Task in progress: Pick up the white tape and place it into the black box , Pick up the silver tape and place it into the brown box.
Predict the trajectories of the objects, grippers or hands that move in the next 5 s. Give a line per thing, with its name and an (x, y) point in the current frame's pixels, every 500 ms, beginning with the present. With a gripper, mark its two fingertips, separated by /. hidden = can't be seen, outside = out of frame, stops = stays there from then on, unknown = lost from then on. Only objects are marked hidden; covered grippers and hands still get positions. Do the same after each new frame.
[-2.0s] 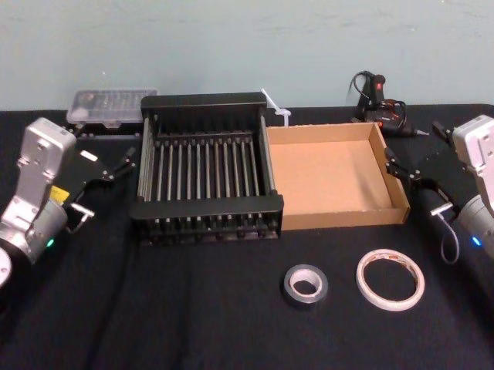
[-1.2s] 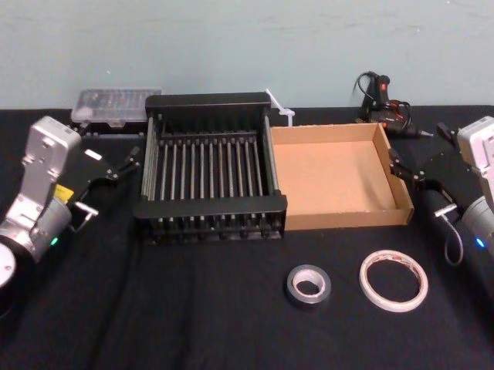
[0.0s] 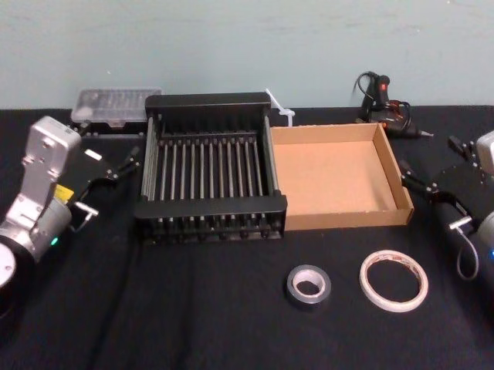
robot's right gripper: (403, 162)/(448, 141) (410, 183)/(455, 164) (413, 204)/(457, 184) (411, 223)/(453, 205) (407, 248)/(446, 229) (398, 264)/(436, 245) (395, 269)/(432, 250) (395, 270)/(432, 251) (398, 267)/(427, 252) (408, 263)/(420, 257) (414, 262)/(418, 259)

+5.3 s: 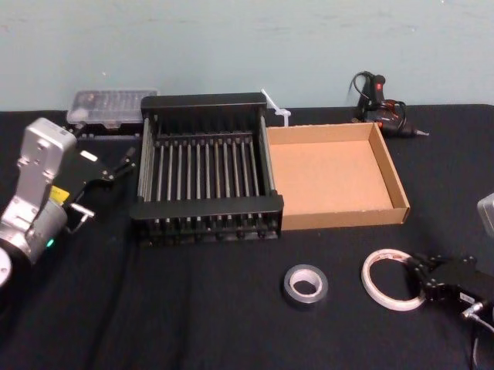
white tape roll: (395, 280) (397, 270) (399, 259) (404, 246) (400, 232) (388, 214) (378, 196) (369, 184) (359, 174) (349, 164) (343, 159)
robot's right gripper: (414, 262)/(418, 259) (413, 253)/(417, 251) (416, 239)/(420, 236) (423, 224)/(427, 221) (419, 213)/(424, 210) (407, 195)/(411, 193) (397, 176)/(402, 174) (388, 165)/(392, 163) (380, 156)/(385, 154) (370, 147)/(375, 145) (363, 142)/(368, 140)

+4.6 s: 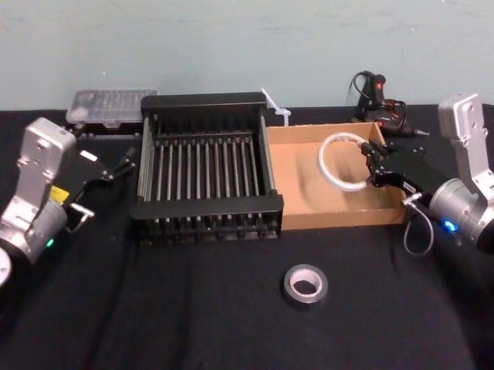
white tape roll: (347, 162) (342, 158) (338, 154) (330, 149) (307, 144) (281, 142) (259, 141) (237, 140) (233, 140) (229, 139) (225, 139)
robot's right gripper: (369, 145)/(373, 143) (363, 142)/(368, 140) (364, 139)/(368, 137) (351, 132)/(355, 130) (328, 125)/(332, 123) (302, 122)/(306, 119) (275, 118)/(279, 115) (252, 118)/(255, 115) (241, 117)/(245, 114) stops

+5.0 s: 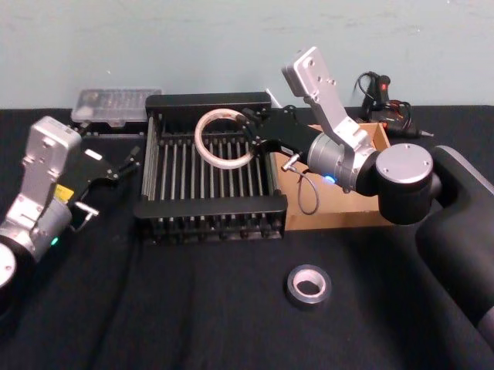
white tape roll: (225, 139) (225, 145) (222, 178) stops
robot's right gripper: (239, 117)/(243, 114) (239, 117)/(243, 114) (231, 121)/(247, 108) (225, 127)/(256, 102) (240, 128)/(275, 101) (268, 143)/(305, 118) (287, 166)/(324, 137) (299, 193)/(336, 162) (306, 220)/(342, 188) (310, 244)/(344, 213) (309, 268)/(342, 237)

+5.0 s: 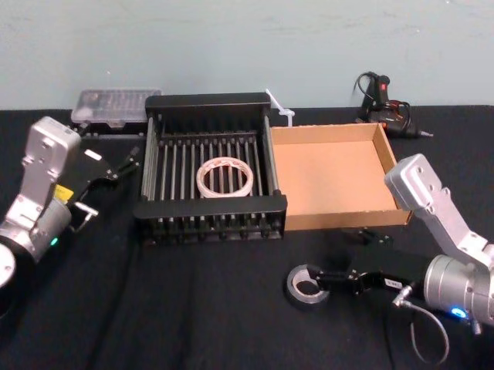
silver tape roll: (309, 288) (309, 288) (309, 288) (309, 288) (308, 287) (308, 286) (310, 284) (312, 282) (313, 281) (312, 276) (313, 268)
robot's right gripper: (309, 268)/(342, 237) (309, 275)/(341, 245) (308, 277)/(340, 249) (305, 278)/(337, 250) (305, 279)/(337, 252) (306, 280)/(337, 252) (309, 275)/(332, 255) (318, 269)/(326, 261) (320, 268)/(326, 263) (318, 265)/(324, 259) (319, 255)/(325, 250)

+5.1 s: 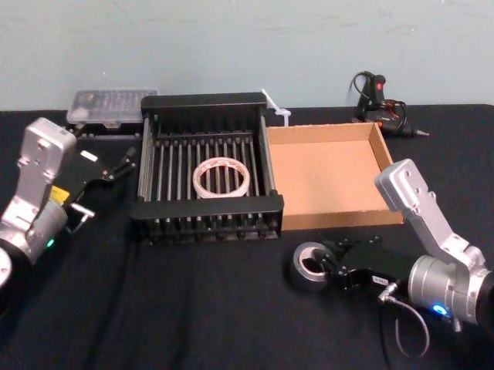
silver tape roll: (313, 266) (319, 245) (326, 226) (335, 212) (339, 200) (338, 184) (334, 167) (335, 158) (337, 153) stops
robot's right gripper: (320, 252)/(326, 247) (326, 233)/(333, 228) (336, 214)/(343, 210) (343, 201)/(351, 198) (348, 190)/(355, 187) (347, 174)/(355, 172) (343, 158)/(351, 156) (344, 149)/(351, 147) (346, 142)/(353, 140) stops

